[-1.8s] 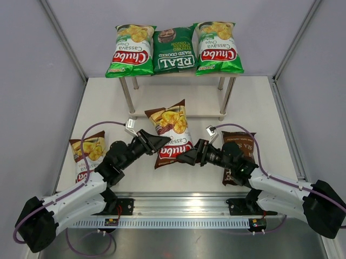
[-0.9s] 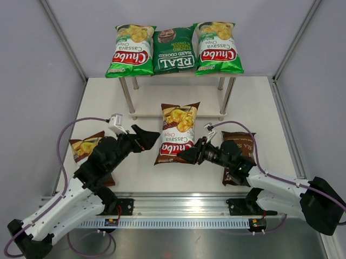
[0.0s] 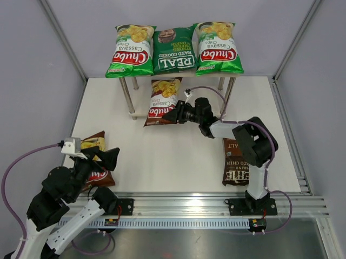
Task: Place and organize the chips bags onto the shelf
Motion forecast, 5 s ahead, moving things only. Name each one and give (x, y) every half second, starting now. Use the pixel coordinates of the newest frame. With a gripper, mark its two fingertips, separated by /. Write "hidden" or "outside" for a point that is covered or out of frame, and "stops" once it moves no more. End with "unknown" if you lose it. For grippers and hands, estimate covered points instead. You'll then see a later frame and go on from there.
brown Chuba cassava chips bag: (164, 101) (153, 94) stops
brown Chuba cassava chips bag: (92, 161) (92, 161) (92, 161) (92, 161) (92, 161) (92, 161) (93, 161) (105, 158) (123, 155) (133, 154) (140, 154)
robot's left gripper: (99, 146)/(118, 148) (96, 147)/(115, 148) (95, 147)/(114, 148) (95, 148)/(114, 148) (97, 145)/(118, 143) (86, 149)/(103, 137) (72, 167)/(83, 150) (89, 167)/(94, 149) (122, 162)/(128, 145) (115, 150)/(127, 137) (121, 149)/(130, 138)
robot's right gripper: (163, 117)/(167, 117) (155, 108)/(158, 109) (150, 108)/(153, 109) (150, 106)/(160, 111) (160, 111)/(171, 117) (172, 126)/(184, 128) (178, 139)/(187, 139) (179, 139)/(189, 138) (178, 139)/(188, 139) (180, 139)/(190, 138) (181, 145)/(190, 141)

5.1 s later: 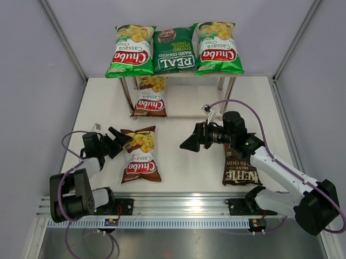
brown Chuba cassava chips bag: (140, 154) (138, 155) (135, 154) (135, 152) (137, 144) (137, 142) (140, 143) (159, 138) (187, 114) (184, 105) (181, 101)
robot's left gripper: (122, 148)/(131, 137) (126, 147)/(129, 142) (121, 142)/(121, 142) (122, 139)/(122, 139) (125, 131)/(124, 131) (124, 127)/(124, 127) (124, 129)/(124, 128) (122, 136)/(122, 124) (118, 142)/(131, 135) (120, 144)/(135, 143) (121, 144)/(136, 146)
robot's right gripper: (181, 146)/(189, 141) (180, 147)/(188, 142) (180, 153)/(188, 152) (171, 158)/(179, 158) (161, 162)/(166, 161) (149, 168)/(152, 165) (147, 165)/(149, 163) (160, 161)/(161, 160) (187, 130)/(188, 130) (185, 119)/(186, 119) (182, 112)/(184, 113)

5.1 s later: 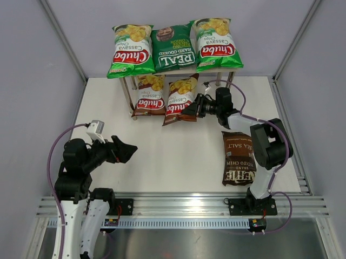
brown Chuba cassava chips bag: (181, 101) (181, 102) (183, 100) (183, 101) (181, 100) (181, 98) (182, 96) stops
robot's right gripper: (182, 112)/(183, 113) (182, 113)/(183, 114) (182, 111)/(188, 113) (190, 109)/(196, 113) (191, 110)/(194, 112) (192, 102)/(195, 104) (194, 104)/(195, 105) (195, 103)/(196, 104) (194, 99)/(195, 101) (194, 96)/(203, 104) (198, 106)/(203, 111)

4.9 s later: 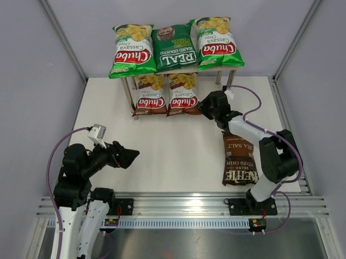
robot's left gripper: (124, 147)/(138, 151) (124, 147)/(138, 151) (124, 147)/(138, 151) (124, 147)/(138, 151) (124, 147)/(138, 151) (123, 147)/(138, 150) (125, 144)/(140, 147) (130, 147)/(143, 152) (131, 147)/(144, 153) (136, 147)/(148, 151) (175, 157)/(185, 166)
robot's right gripper: (197, 105)/(203, 110) (196, 106)/(201, 110) (195, 101)/(199, 103) (194, 100)/(197, 102) (193, 100)/(201, 106) (201, 104)/(212, 111) (248, 124)/(260, 135) (249, 131)/(258, 143) (247, 134)/(250, 140) (248, 136)/(248, 136) (249, 130)/(249, 130)

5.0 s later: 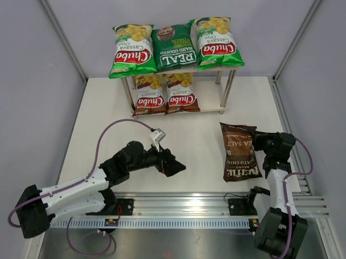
dark brown Kettle sea salt chips bag: (240, 152) (243, 140) (238, 129) (238, 124) (239, 127) (224, 145) (204, 167) (200, 158) (201, 152) (211, 148) (210, 153)
robot's left gripper: (175, 157)/(185, 166) (201, 150)/(212, 163) (222, 140)/(233, 158) (221, 136)/(236, 153) (234, 144)/(238, 151) (219, 160)/(222, 168) (191, 179)/(192, 186) (184, 174)/(186, 180) (192, 168)/(195, 174) (204, 166)/(204, 171) (202, 176)/(200, 183)
robot's right gripper: (249, 130)/(249, 130) (251, 116)/(251, 116) (249, 106)/(249, 106) (252, 101)/(252, 101) (253, 103)/(253, 103) (246, 91)/(241, 99) (224, 148)/(224, 137) (227, 132)/(234, 124) (219, 149)/(217, 141) (218, 141)/(224, 133) (217, 141)/(215, 136)

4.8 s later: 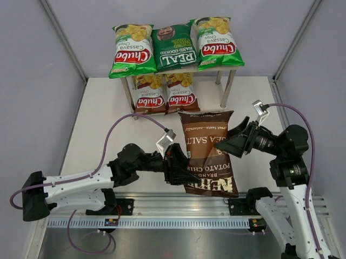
dark brown Kettle sea salt chips bag: (209, 153) (212, 153) (217, 149) (221, 146) (220, 146) (203, 147) (189, 124) (195, 101) (204, 88) (207, 87) (207, 89)
robot's left gripper: (202, 174)/(201, 180) (202, 176)/(202, 183) (196, 161)/(196, 179) (196, 161)/(192, 177) (197, 164)/(197, 167) (188, 169)/(189, 171) (179, 141)/(181, 140) (191, 109)/(193, 108) (194, 90)/(196, 88) (201, 97)/(203, 96) (199, 103)/(206, 97)
robot's right gripper: (216, 142)/(217, 136) (218, 142)/(217, 139) (224, 137)/(223, 134) (229, 131)/(228, 128) (233, 135)/(233, 132) (257, 133)/(270, 132) (259, 135)/(274, 139) (259, 136)/(274, 140) (258, 140)/(272, 142) (258, 142)/(272, 143) (257, 143)/(270, 144)

